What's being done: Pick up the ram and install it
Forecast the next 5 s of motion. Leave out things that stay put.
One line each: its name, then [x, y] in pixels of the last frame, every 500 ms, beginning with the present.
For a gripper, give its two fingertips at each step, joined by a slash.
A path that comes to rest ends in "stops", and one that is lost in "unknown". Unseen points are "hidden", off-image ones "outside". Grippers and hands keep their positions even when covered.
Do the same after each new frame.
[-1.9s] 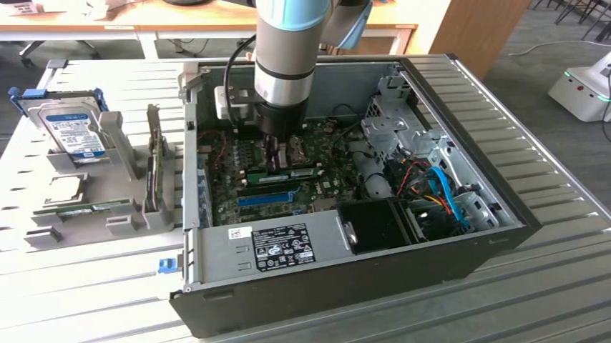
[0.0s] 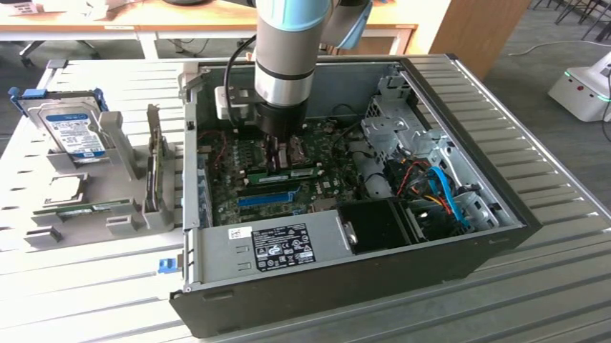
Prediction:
robot gripper: [279, 173]/[277, 167] [278, 170]/[276, 163] [278, 167]/[276, 159] [278, 160]/[276, 152] [279, 152]/[277, 145] [279, 145]/[278, 138] [280, 139]/[278, 132] [282, 133]/[279, 126] [284, 126]/[280, 120] [284, 120]/[280, 115] [286, 117]/[282, 111]

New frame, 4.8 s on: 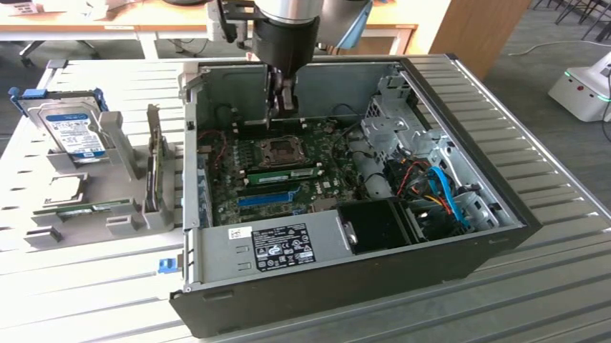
robot gripper: [284, 117]/[281, 111] [287, 117]/[283, 111] [290, 116]/[286, 110] [293, 116]/[289, 110] [297, 115]/[292, 110] [302, 115]/[296, 110] [306, 115]/[300, 110] stops

